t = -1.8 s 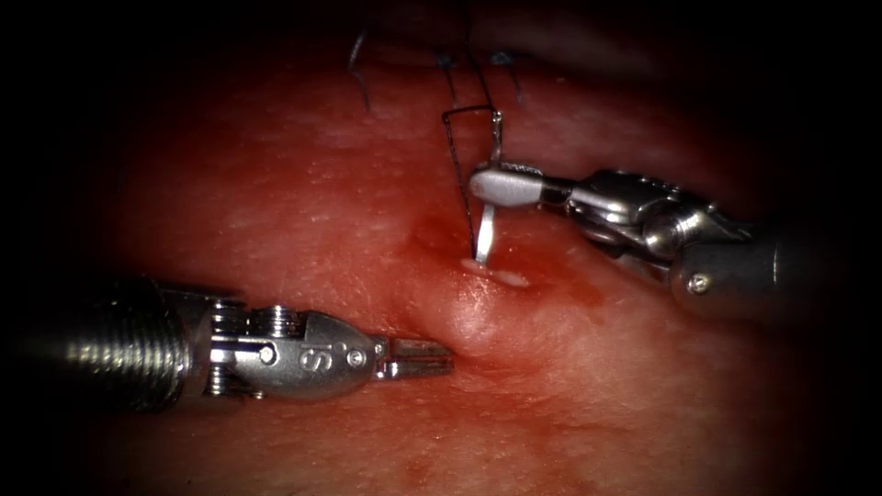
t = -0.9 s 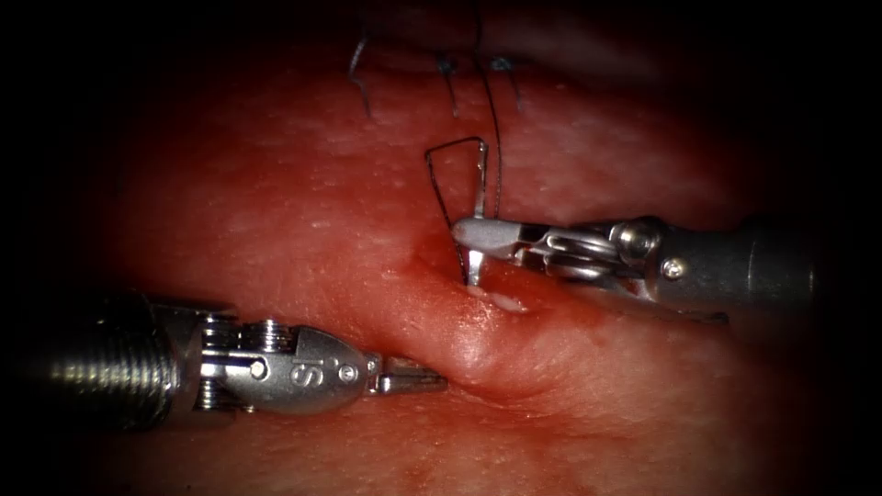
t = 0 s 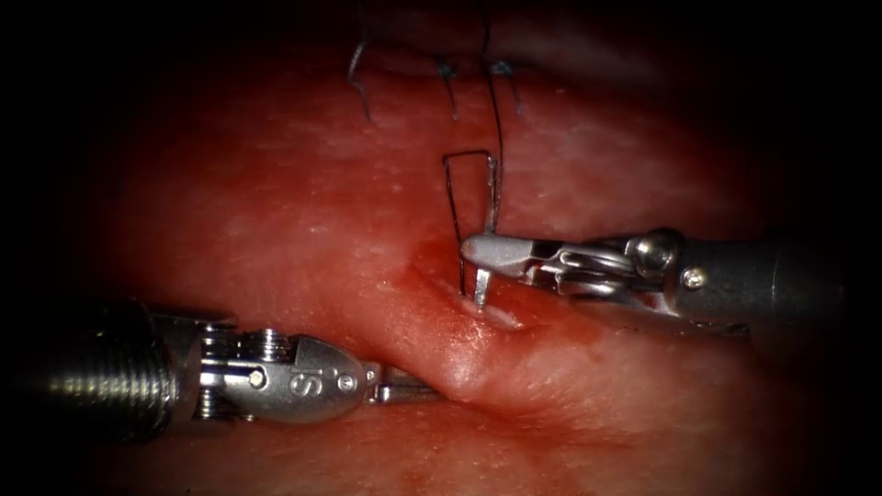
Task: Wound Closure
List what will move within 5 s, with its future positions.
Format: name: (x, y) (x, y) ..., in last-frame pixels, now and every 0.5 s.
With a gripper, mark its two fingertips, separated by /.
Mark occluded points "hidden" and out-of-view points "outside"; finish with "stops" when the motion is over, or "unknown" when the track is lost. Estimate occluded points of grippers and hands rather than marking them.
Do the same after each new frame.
curved metal needle: (487, 267) (458, 317) (464, 286) (470, 256) (475, 239) (472, 276) (464, 314) (437, 353) (410, 376) (396, 376) (368, 336)
black suture thread: (473, 174) (462, 196) (463, 181) (464, 166) (465, 157) (466, 169) (470, 177) (484, 167) (490, 171) (494, 180) (482, 194)
left gripper: (444, 387)/(446, 398) (437, 380)/(438, 391) (446, 344)/(447, 378) (456, 308)/(456, 364) (466, 285)/(466, 354) (483, 314)/(480, 361) (489, 346)/(484, 377) (451, 395)/(441, 431) (412, 429)/(397, 473) (395, 431)/(381, 478) (369, 393)/(358, 442)
right gripper: (467, 241)/(462, 249) (446, 296)/(442, 303) (486, 268)/(486, 279) (525, 239)/(530, 256) (555, 223)/(562, 248) (544, 255)/(544, 305) (526, 282)/(519, 353) (473, 286)/(461, 365) (463, 263)/(448, 348) (444, 269)/(427, 346) (435, 284)/(418, 345)

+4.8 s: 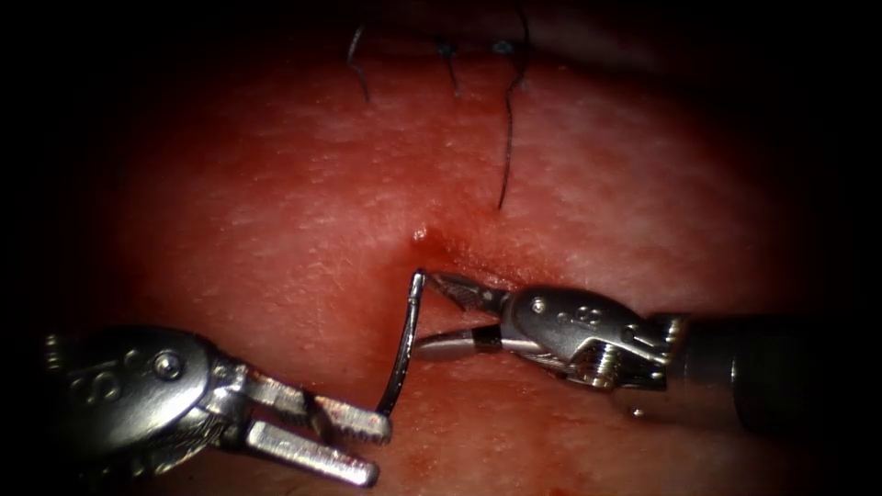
curved metal needle: (389, 372) (336, 282) (301, 203) (274, 168) (205, 107) (192, 94) (188, 87) (172, 71) (155, 55) hidden hidden
black suture thread: (496, 186) (462, 207) (444, 201) (422, 244) (420, 205) (428, 191) (435, 195) (438, 209) (440, 222) (454, 211) (475, 185)
left gripper: (389, 428)/(375, 475) (339, 340)/(332, 393) (308, 261)/(308, 308) (289, 225)/(290, 268) (216, 166)/(219, 206) (204, 151)/(208, 189) (201, 141)/(206, 178) (185, 118)/(190, 154) (168, 95)/(174, 130) (156, 79)/(163, 113) (149, 68)/(155, 102)
right gripper: (430, 278)/(412, 349) (442, 292)/(427, 340) (465, 313)/(457, 331) (429, 402)/(416, 441) (501, 311)/(479, 385) (485, 303)/(473, 345) (461, 314)/(455, 337) (468, 302)/(454, 352) (474, 290)/(454, 367) (475, 292)/(455, 363) (471, 304)/(458, 345)

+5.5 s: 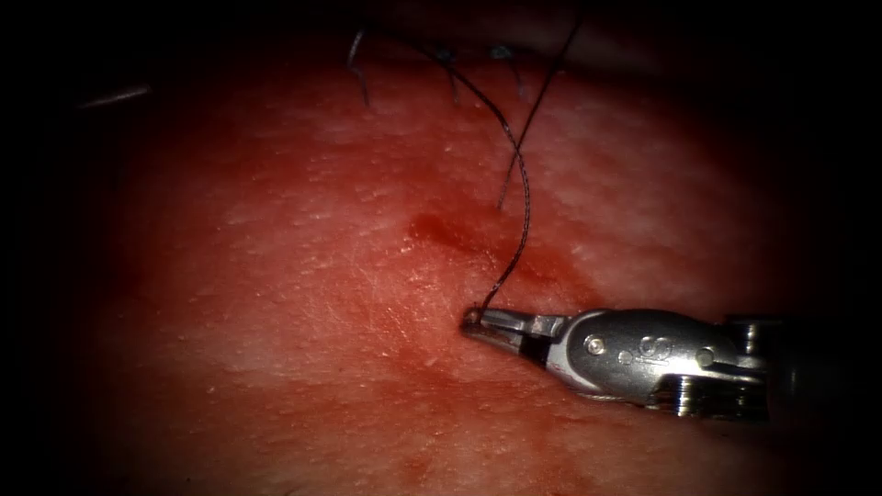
curved metal needle: hidden (152, 41) (234, 149) (248, 186) (255, 215) (252, 233) (242, 244) (240, 248) (247, 234) (249, 234) (253, 230)
black suture thread: (496, 158) (469, 220) (482, 282) (461, 292) (471, 286) (490, 276) (490, 278) (496, 278) (504, 269) (510, 269) (514, 251)
left gripper: (141, 58)/(147, 91) (164, 76)/(172, 110) (240, 197)/(241, 233) (250, 240)/(248, 275) (246, 273)/(241, 308) (227, 292)/(219, 329) (199, 302)/(187, 342) (189, 304)/(176, 346) (196, 289)/(183, 331) (198, 293)/(187, 336) (204, 287)/(192, 330)
right gripper: (467, 316)/(462, 328) (453, 419)/(448, 433) outside outside outside (565, 313)/(556, 428) (500, 286)/(492, 382) (460, 313)/(458, 325) (458, 423)/(455, 437) outside outside

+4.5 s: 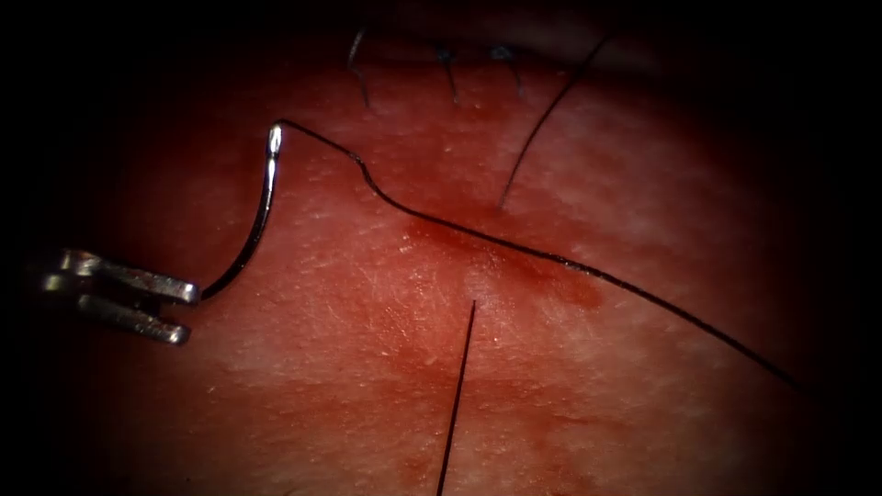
black suture thread: (510, 269) (514, 251) (517, 244) (517, 248) (517, 248) (503, 234) (510, 241) (510, 232) (510, 222) (490, 217) (470, 211)
left gripper: (198, 293)/(187, 336) (204, 287)/(192, 330) (207, 288)/(196, 329) (207, 291)/(196, 333) (204, 311)/(193, 354) stops
right gripper: outside outside (456, 280)/(449, 365) (448, 342)/(446, 354) (425, 494)/(423, 494) outside (452, 303)/(453, 400) (447, 370)/(447, 429) (442, 437)/(441, 458) (441, 466)/(444, 482) (445, 404)/(450, 451)

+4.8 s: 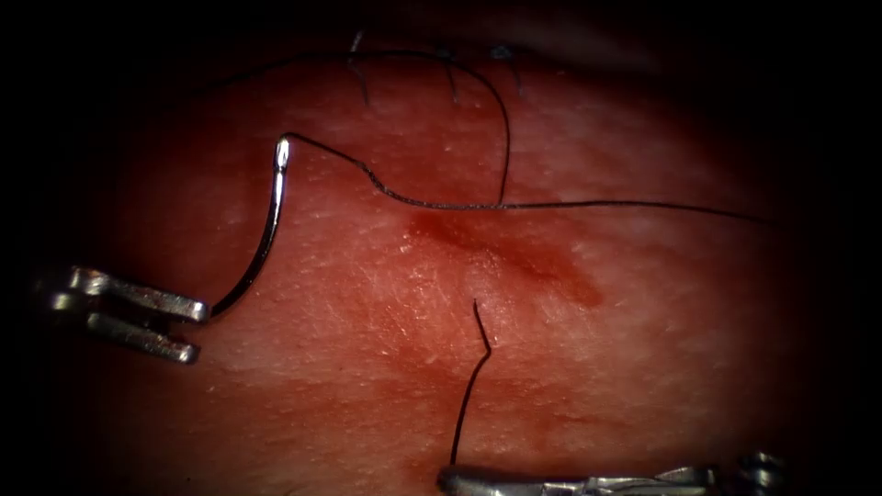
black suture thread: (475, 214) (462, 207) (478, 218) (493, 226) (502, 238) (506, 241) (487, 238) (462, 234) (479, 229) (510, 238) (544, 269)
right gripper: (441, 478)/(448, 494) (452, 293)/(453, 384) (473, 321)/(473, 349) (455, 420)/(454, 432) outside outside outside (429, 287)/(426, 373) (454, 364)/(453, 391) (434, 473)/(434, 476) outside

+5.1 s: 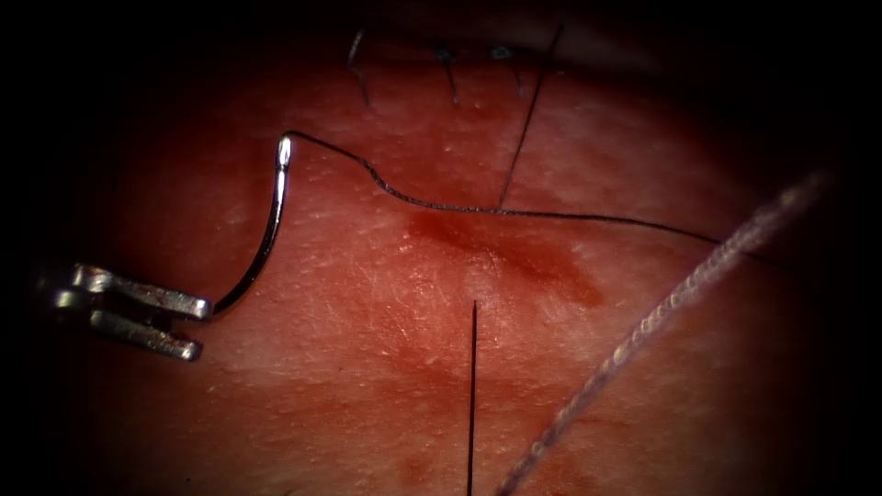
curved metal needle: (259, 247) (260, 247) (260, 247) (259, 247) (259, 247) (260, 247) (263, 248) (265, 248) (265, 248) (316, 184) (391, 115)
black suture thread: (551, 276) (537, 262) (496, 255) (519, 261) (531, 269) (531, 269) (531, 269) (522, 260) (509, 255) (491, 273) (482, 271)
left gripper: (211, 309)/(200, 353) (214, 309)/(203, 351) (214, 310)/(203, 353) (212, 310)/(201, 353) (209, 310)/(200, 353) (212, 310)/(201, 353) (216, 312)/(205, 354) (218, 313)/(207, 354) (217, 313)/(206, 355) (288, 240)/(281, 280) (393, 158)/(392, 191)
right gripper: outside (467, 366)/(466, 466) (463, 282)/(459, 369) (585, 356)/(597, 453) (645, 358)/(655, 444) (605, 263)/(598, 358) (493, 272)/(486, 360) (454, 318)/(452, 359) (430, 428)/(430, 441) (407, 471)/(409, 494) (414, 449)/(418, 494)

